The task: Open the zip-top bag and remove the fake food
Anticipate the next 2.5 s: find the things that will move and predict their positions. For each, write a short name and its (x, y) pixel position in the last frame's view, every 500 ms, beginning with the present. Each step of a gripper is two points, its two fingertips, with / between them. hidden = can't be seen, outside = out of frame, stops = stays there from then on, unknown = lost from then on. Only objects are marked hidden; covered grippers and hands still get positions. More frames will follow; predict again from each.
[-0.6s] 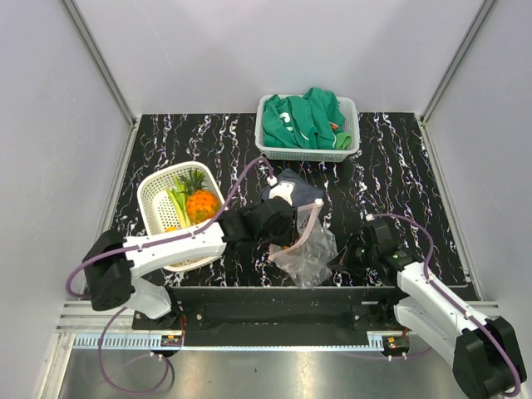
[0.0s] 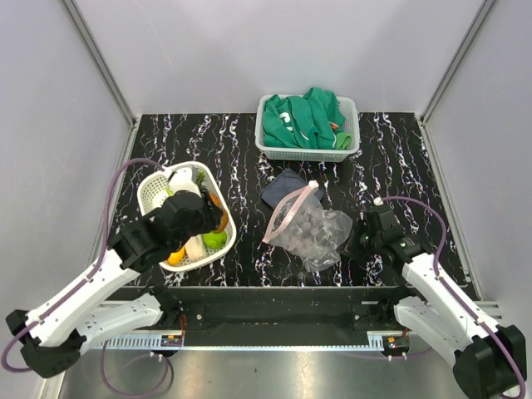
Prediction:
clear zip-top bag with pink seal: (307, 228) (311, 227) (315, 227) (323, 227) (357, 234) (364, 229)
brown-orange fake food: (219, 220) (192, 244) (182, 257) (182, 257) hidden (182, 257)
robot's left gripper: (212, 213)/(222, 212) (183, 230)/(203, 224) (267, 216)/(284, 221) (284, 217)/(284, 217) (328, 227)/(328, 227) (302, 224)/(328, 226)
robot's right gripper: (339, 250)/(339, 250) (342, 247)/(342, 247) (345, 248)/(345, 248) (358, 241)/(358, 241) (372, 214)/(398, 229) (358, 216)/(386, 226)

